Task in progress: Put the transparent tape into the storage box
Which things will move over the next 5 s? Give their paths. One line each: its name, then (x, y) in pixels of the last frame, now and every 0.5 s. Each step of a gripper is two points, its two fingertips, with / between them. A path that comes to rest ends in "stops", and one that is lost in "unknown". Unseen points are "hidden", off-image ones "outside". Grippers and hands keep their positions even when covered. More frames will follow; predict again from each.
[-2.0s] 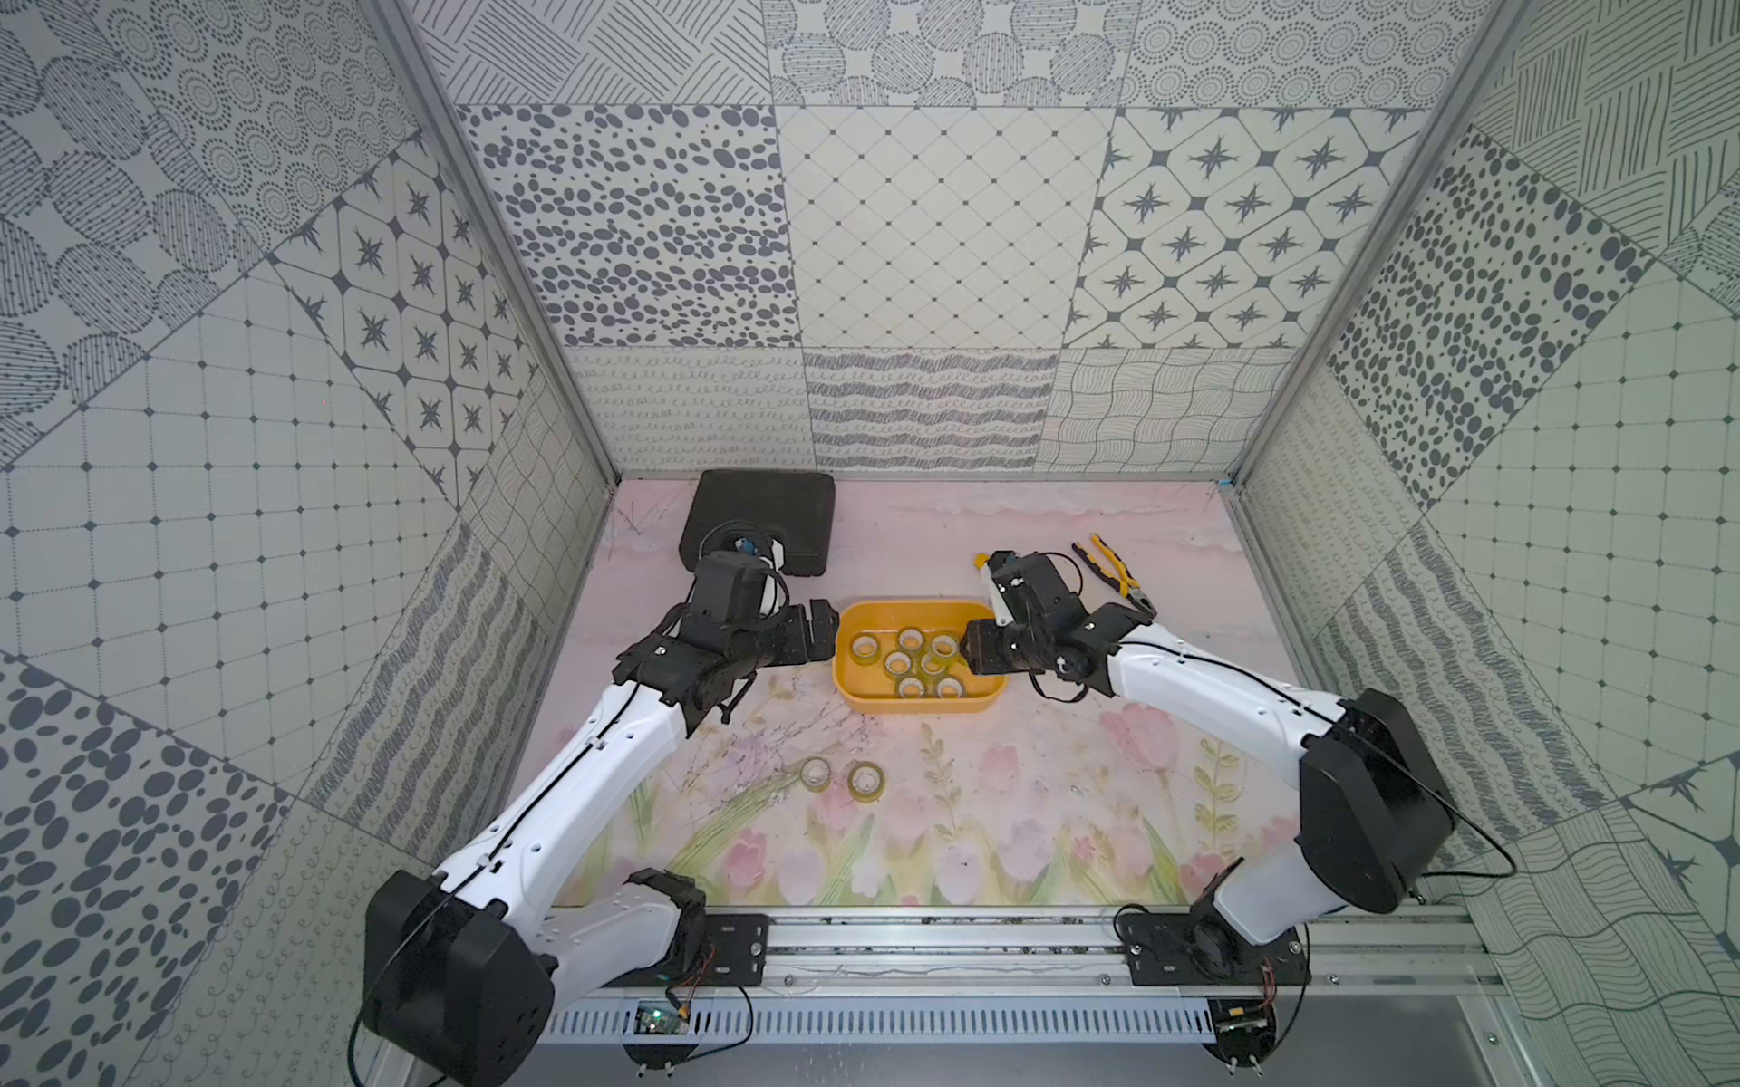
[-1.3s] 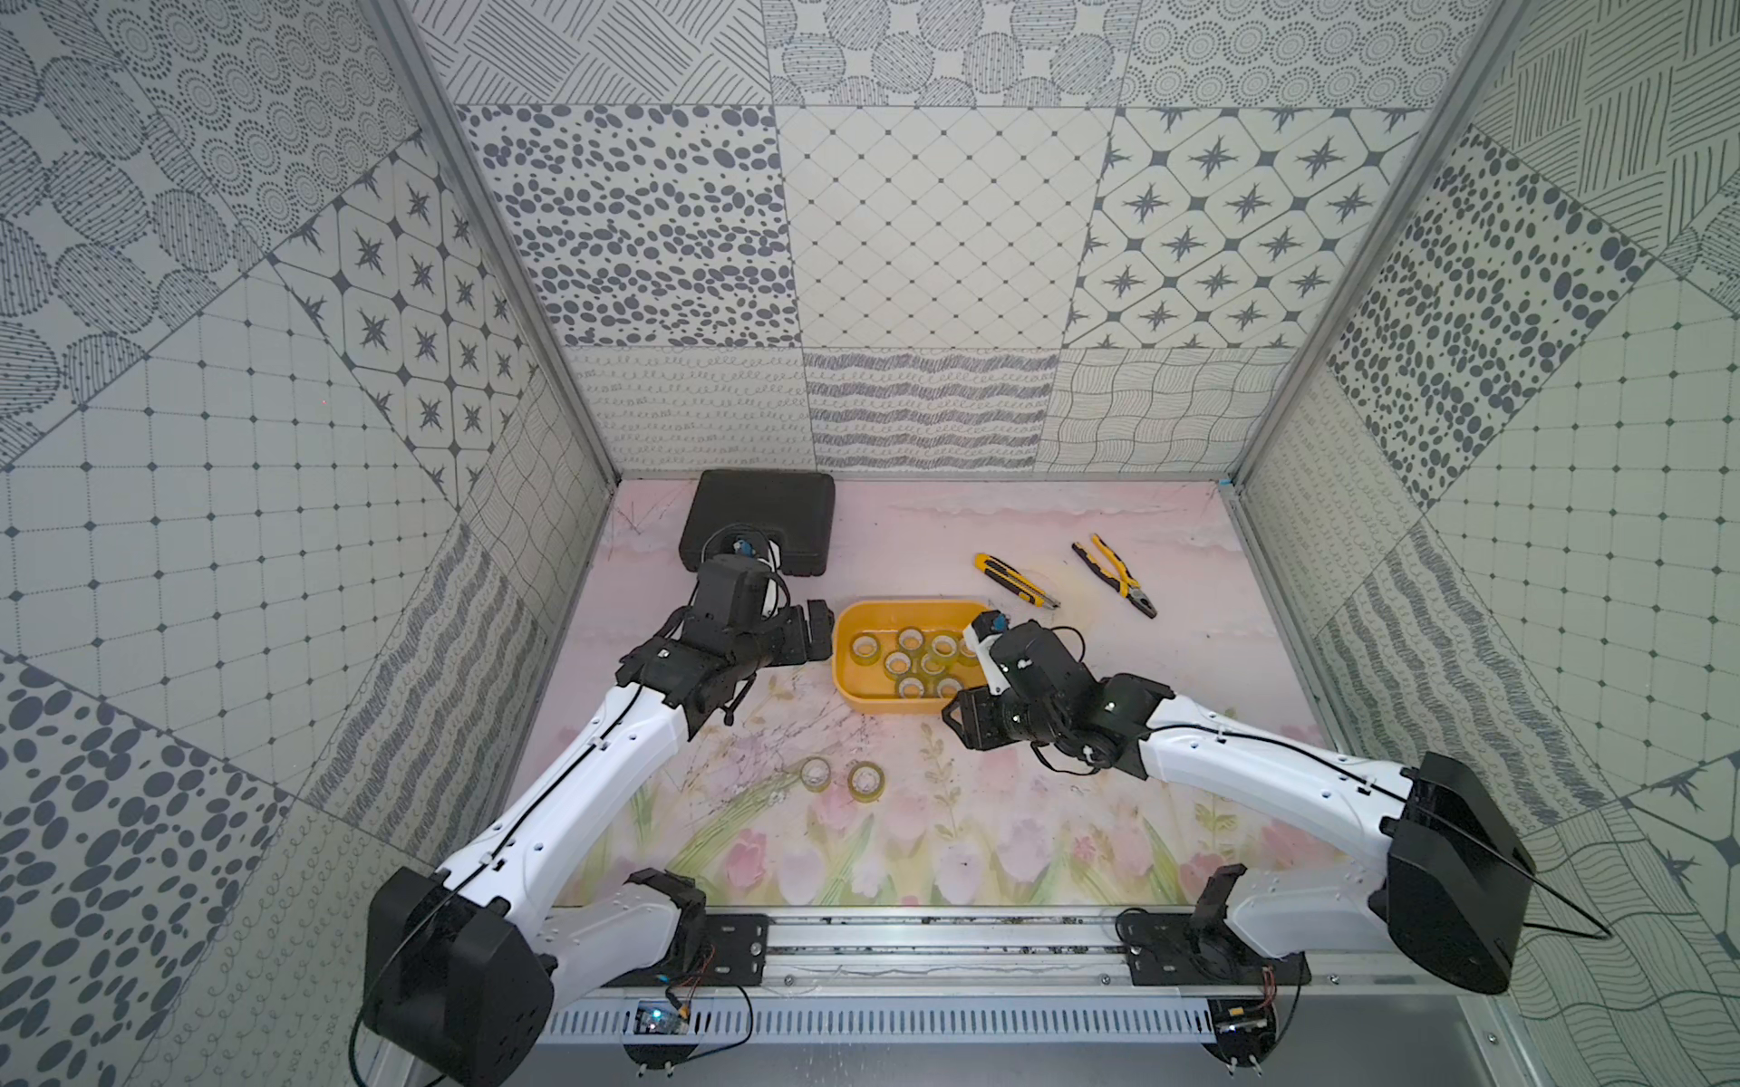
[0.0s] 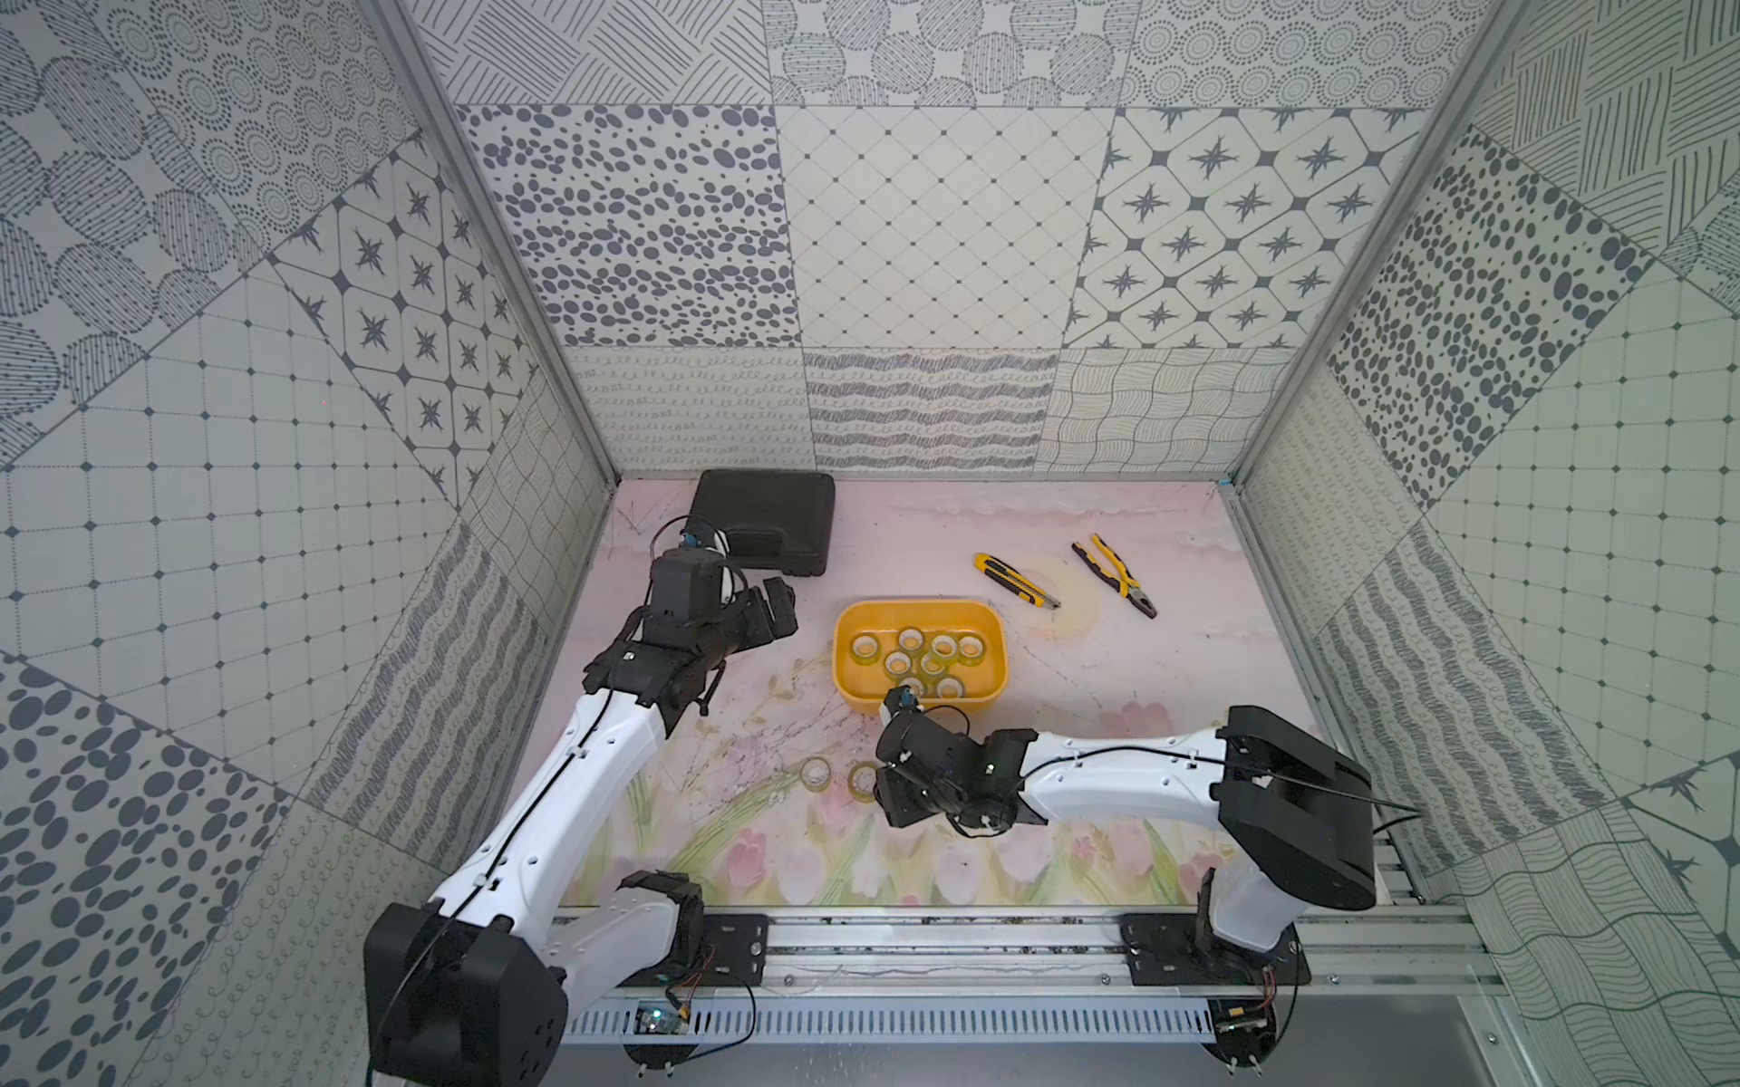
transparent tape roll: (865, 780) (865, 782) (877, 785) hidden (889, 791) (898, 795) (900, 796) (903, 796) hidden hidden hidden
right gripper: (892, 821)/(878, 785) (887, 816)/(875, 780) (897, 811)/(885, 777) (898, 807)/(886, 774) (891, 804)/(880, 772) (909, 809)/(896, 776) (916, 823)/(902, 788) (917, 809)/(907, 776) (936, 738)/(929, 703) (911, 682)/(904, 646) (891, 645)/(884, 610)

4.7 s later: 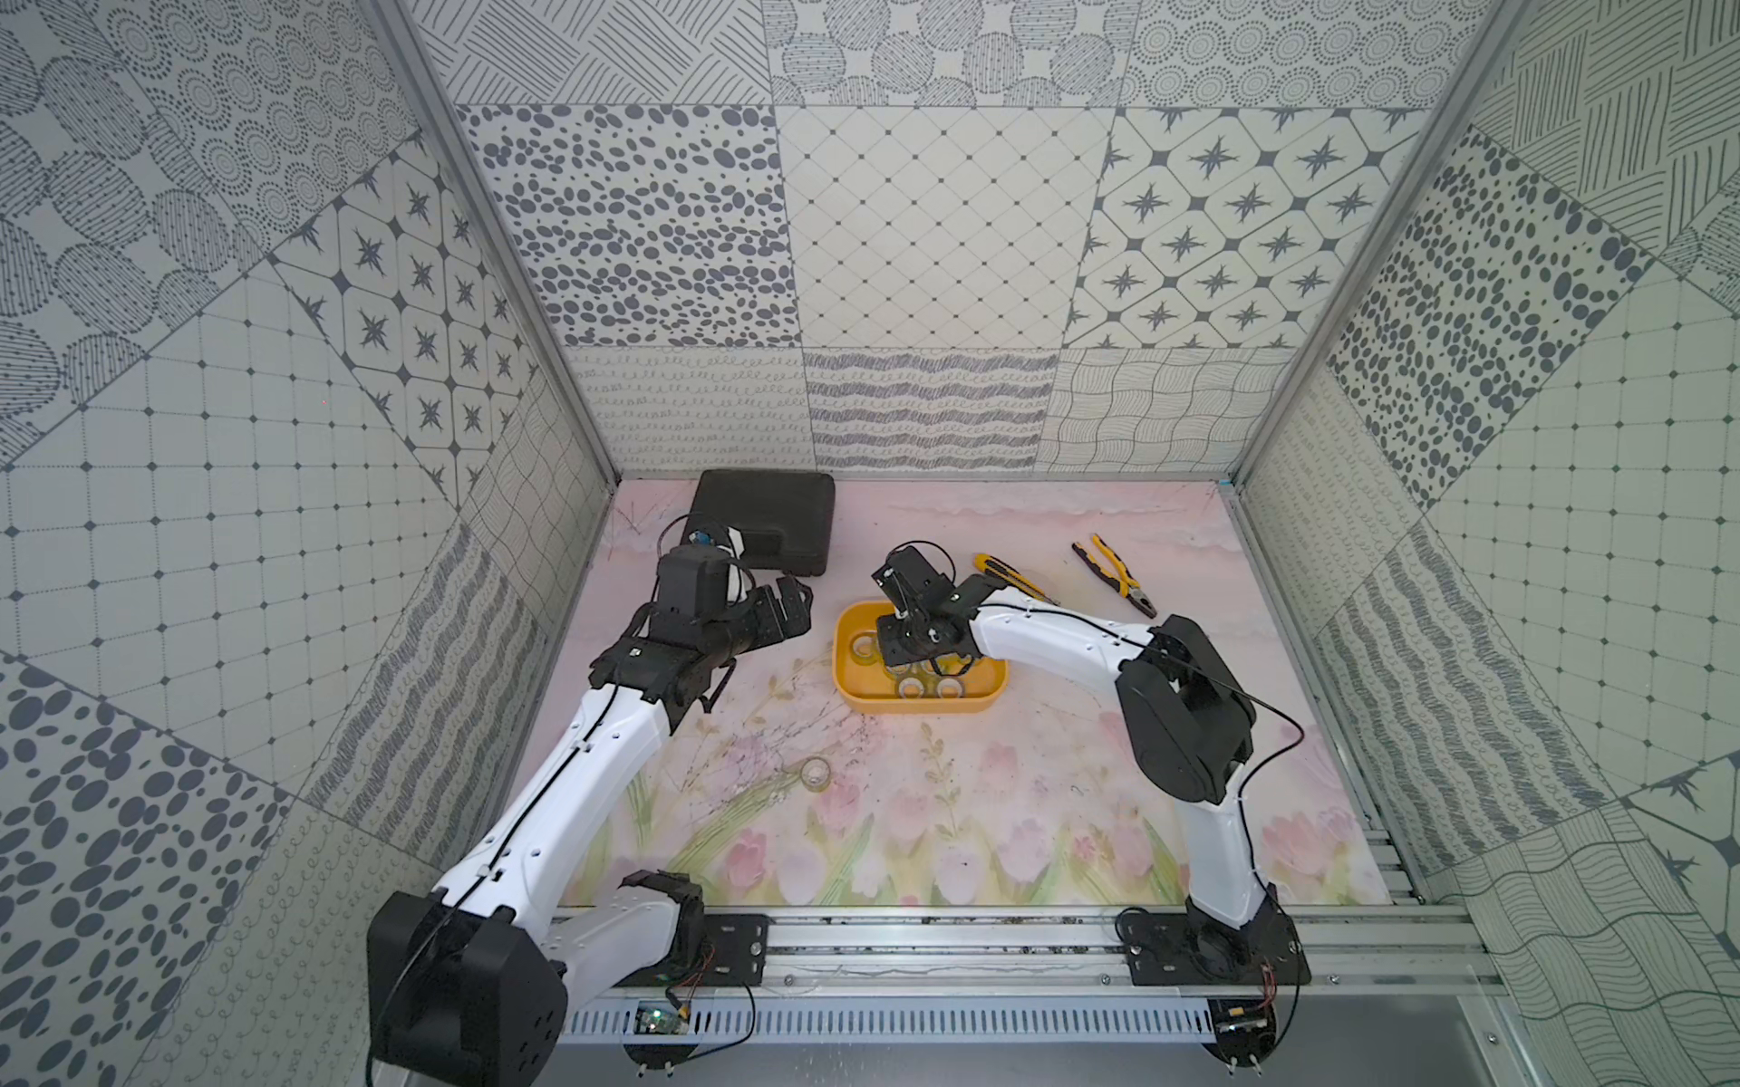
right gripper: (889, 663)/(881, 628) (892, 633)/(886, 598) (916, 669)/(903, 630) (871, 784)/(858, 749) (834, 790)/(824, 758) (841, 793)/(833, 763) (901, 806)/(893, 779) (908, 810)/(900, 783) (921, 817)/(913, 790) (962, 694)/(959, 662) (977, 679)/(975, 642)

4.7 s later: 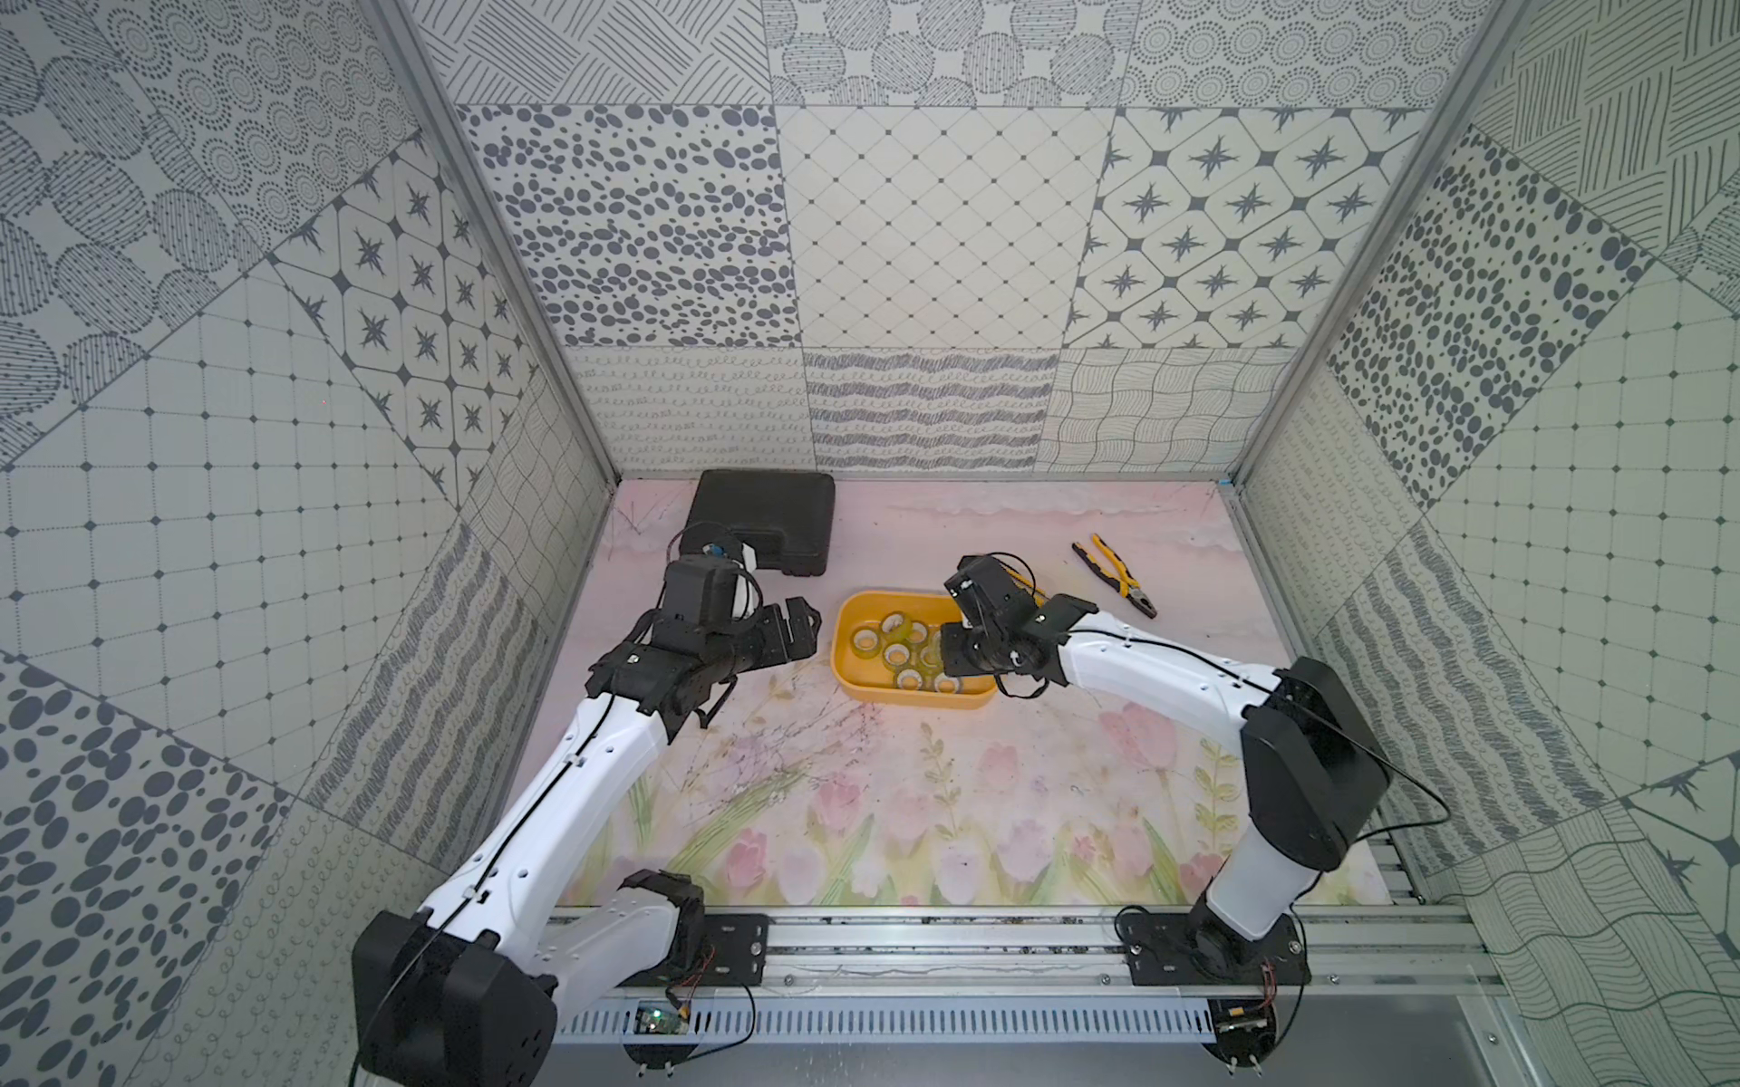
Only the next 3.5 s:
left gripper: (813, 649)/(810, 606) (808, 666)/(805, 623) (803, 682)/(800, 639) (798, 701)/(797, 659) (781, 694)/(781, 651) (775, 679)/(775, 636) stops
right gripper: (949, 671)/(946, 636) (996, 685)/(995, 647) (1044, 698)/(1043, 657) (1087, 709)/(1086, 667) (1113, 681)/(1114, 638) (1109, 670)/(1114, 626) (1106, 661)/(1113, 619) (1106, 655)/(1115, 614)

